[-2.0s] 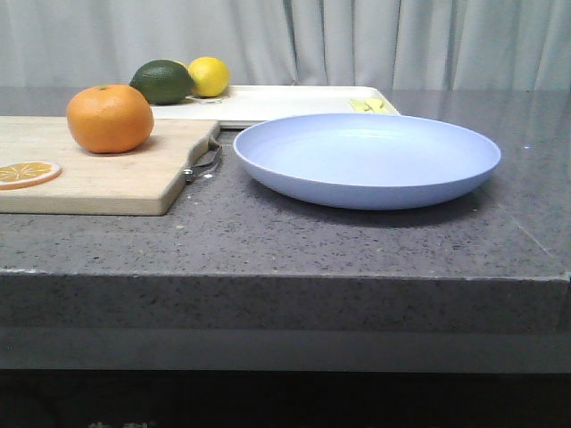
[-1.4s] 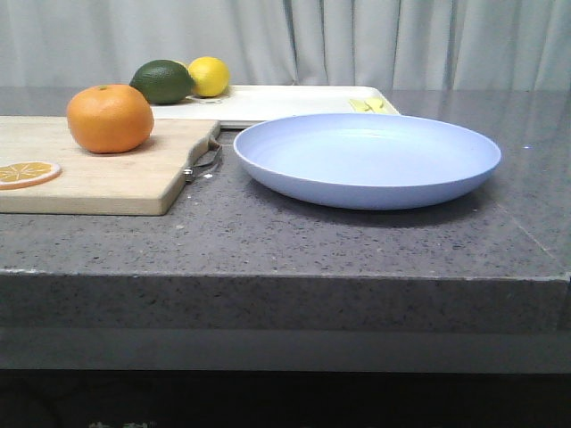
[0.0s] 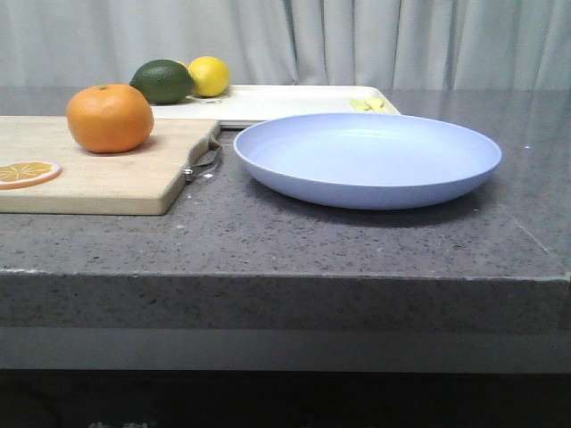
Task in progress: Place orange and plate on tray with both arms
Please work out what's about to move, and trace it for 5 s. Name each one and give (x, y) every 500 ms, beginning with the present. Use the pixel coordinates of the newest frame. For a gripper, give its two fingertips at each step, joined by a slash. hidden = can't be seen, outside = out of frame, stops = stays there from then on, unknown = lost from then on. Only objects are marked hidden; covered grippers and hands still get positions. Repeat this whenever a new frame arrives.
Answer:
whole orange: (110, 119) (110, 119) (110, 119) (110, 119) (103, 119) (106, 90) (172, 69) (244, 95) (315, 120) (359, 136) (359, 136)
robot's left gripper: outside outside outside (128, 102)/(190, 98) (153, 197)/(210, 201) (153, 190)/(203, 194) (280, 129)/(331, 132) (412, 192)/(472, 204) (413, 189)/(488, 206) (430, 103)/(443, 106) (381, 163)/(381, 163)

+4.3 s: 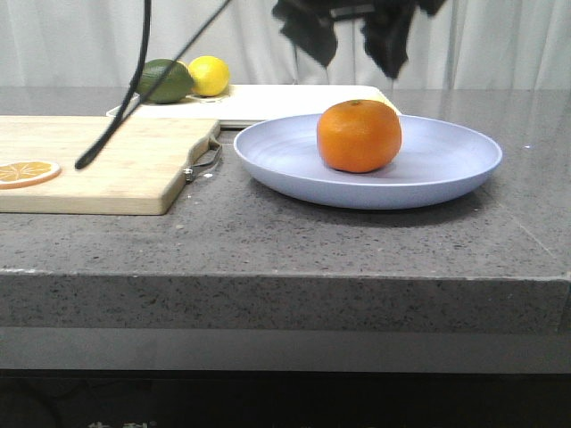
whole orange: (359, 136) (359, 136) (359, 136) (359, 136) (359, 136) (359, 136) (359, 136) (359, 136) (359, 136) (356, 132) (333, 114)
light blue plate: (367, 160) (367, 160) (367, 160) (367, 160) (367, 160) (367, 160) (367, 160) (367, 160) (367, 160) (365, 156) (346, 133)
robot's left gripper: (412, 121)/(467, 133) (413, 133)/(413, 133) (359, 151)/(360, 151) (214, 86)/(214, 86) outside outside stops
robot's right gripper: outside outside outside outside outside outside outside outside (448, 131)/(516, 142) (474, 142)/(485, 144) (461, 71)/(467, 72)

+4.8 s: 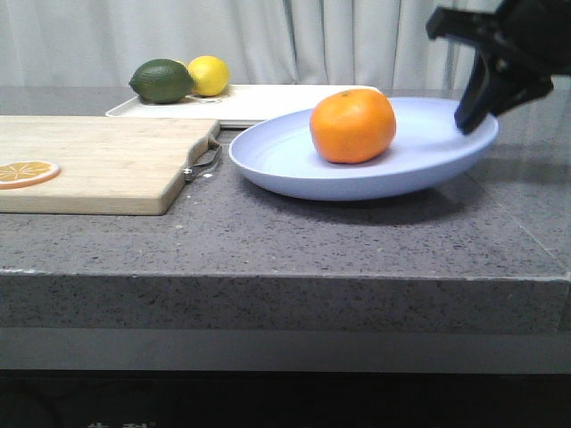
whole orange: (352, 126) (302, 95) (252, 64) (250, 71) (259, 88) (256, 91) stops
light blue plate: (363, 148) (321, 110) (278, 73) (267, 73) (264, 83) (258, 95) stops
robot's right gripper: (470, 116)/(475, 117) (408, 19)/(412, 21) (350, 47)/(353, 49) (347, 70)/(350, 72) (341, 79)/(344, 81) (334, 66)/(354, 78) (415, 10)/(415, 10) outside outside outside outside

